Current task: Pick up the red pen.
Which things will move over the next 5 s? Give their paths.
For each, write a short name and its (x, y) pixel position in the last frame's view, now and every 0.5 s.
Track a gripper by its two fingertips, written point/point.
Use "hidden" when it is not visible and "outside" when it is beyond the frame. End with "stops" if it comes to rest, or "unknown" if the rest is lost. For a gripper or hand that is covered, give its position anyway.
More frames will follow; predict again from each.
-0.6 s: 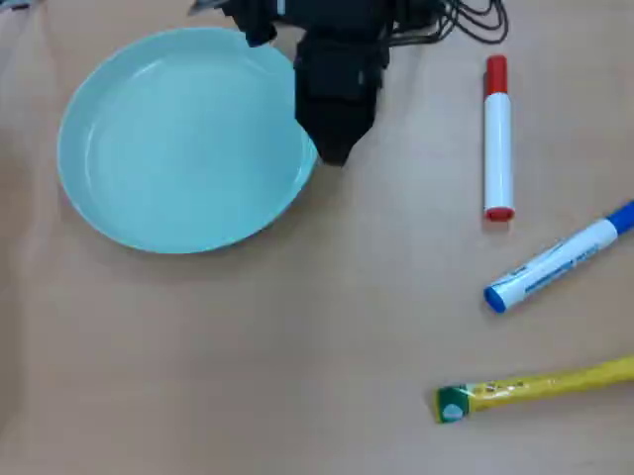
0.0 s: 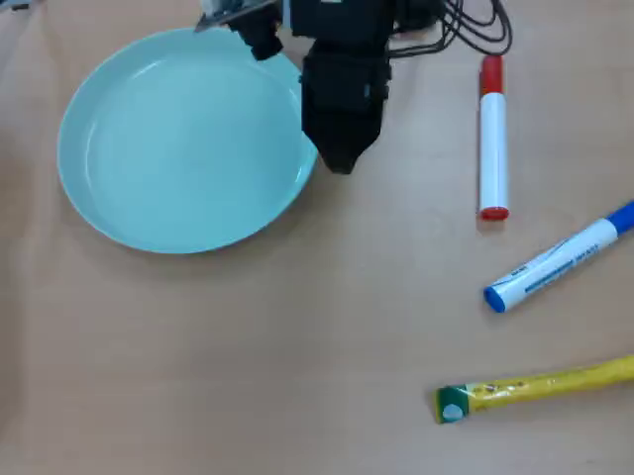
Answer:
red-capped white marker pen: (493, 138) (492, 138) (491, 138) (490, 138) (492, 138) (490, 138) (490, 138) (494, 138) (508, 134) (507, 123) (520, 101)
gripper: (339, 178)/(339, 178) (345, 162)/(345, 162) (425, 149)/(419, 137) (468, 124)/(434, 107) (521, 71)/(455, 65) (523, 86)/(461, 83) (531, 119)/(470, 118) (501, 135)/(456, 130) (492, 145)/(475, 144) (492, 135)/(488, 135) (503, 114)/(498, 114)

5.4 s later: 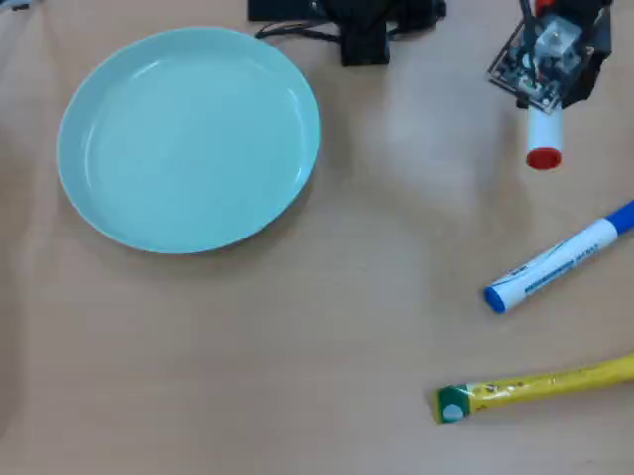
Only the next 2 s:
red-capped white marker pen: (545, 78) (533, 84) (523, 87) (525, 83) (520, 82)
gripper: (537, 97)/(532, 96) (532, 135)/(527, 133) (533, 120)/(527, 118) (535, 115)/(529, 113) (528, 113)/(523, 111)

